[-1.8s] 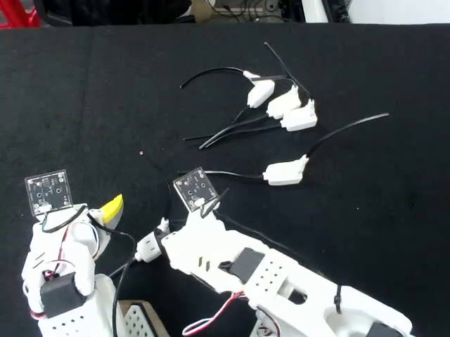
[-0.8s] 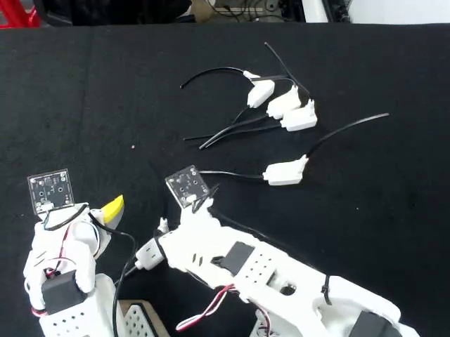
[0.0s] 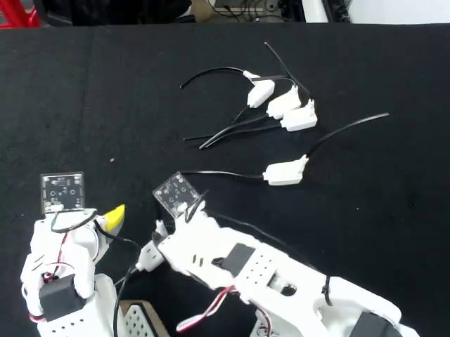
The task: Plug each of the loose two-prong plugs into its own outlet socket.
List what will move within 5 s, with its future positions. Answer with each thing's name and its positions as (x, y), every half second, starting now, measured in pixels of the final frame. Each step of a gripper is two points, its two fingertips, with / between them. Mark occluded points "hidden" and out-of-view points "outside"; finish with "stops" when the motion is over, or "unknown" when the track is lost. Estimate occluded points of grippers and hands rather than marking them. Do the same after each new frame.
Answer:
white plug with black cord: (161, 230) (187, 197) (210, 184) (232, 183) (254, 183) (254, 183) (254, 183) (202, 187) (176, 187) (165, 183) (163, 185)
white socket with black cord: (151, 256) (159, 247) hidden hidden hidden hidden (161, 206) stops
left gripper: (124, 205)/(79, 214) (151, 233)/(124, 227) (163, 243)/(145, 230) (165, 242)/(148, 228) (167, 241)/(152, 225) (172, 211)/(156, 197) (195, 223)/(150, 199) (153, 200)/(89, 191) (134, 220)/(72, 223) (135, 231)/(78, 234) (137, 236)/(82, 237)
right gripper: (153, 234)/(167, 225) (178, 199)/(194, 192) (201, 184)/(218, 179) (222, 183)/(240, 180) (244, 183)/(262, 182) (244, 183)/(262, 182) (244, 183)/(262, 182) (194, 188)/(210, 181) (169, 188)/(183, 179) (157, 183)/(171, 175) (155, 185)/(169, 176)

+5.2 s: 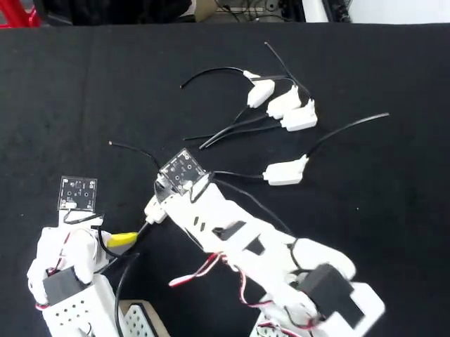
white plug with black cord: (163, 185) (164, 187) (165, 193) (167, 200) hidden hidden hidden hidden hidden (243, 172) (243, 172)
white socket with black cord: (159, 206) (158, 205) (158, 210) (158, 216) (177, 206) (199, 193) (217, 188) (232, 183) stops
left gripper: (137, 236)/(82, 237) (137, 236)/(82, 237) (137, 236)/(82, 237) (137, 235)/(82, 237) (137, 236)/(83, 237) (137, 237)/(84, 237) (137, 238)/(87, 238) (135, 238)/(92, 238) (125, 237)/(103, 235) (120, 236)/(112, 234) (120, 236)/(113, 233)
right gripper: (155, 185)/(169, 176) (156, 188)/(170, 179) (158, 196)/(172, 186) (160, 204)/(173, 194) (181, 198)/(193, 186) (206, 189)/(216, 177) (224, 184)/(236, 174) (238, 184)/(254, 176) (242, 204)/(260, 197) (245, 219)/(260, 214) (246, 225)/(254, 221)

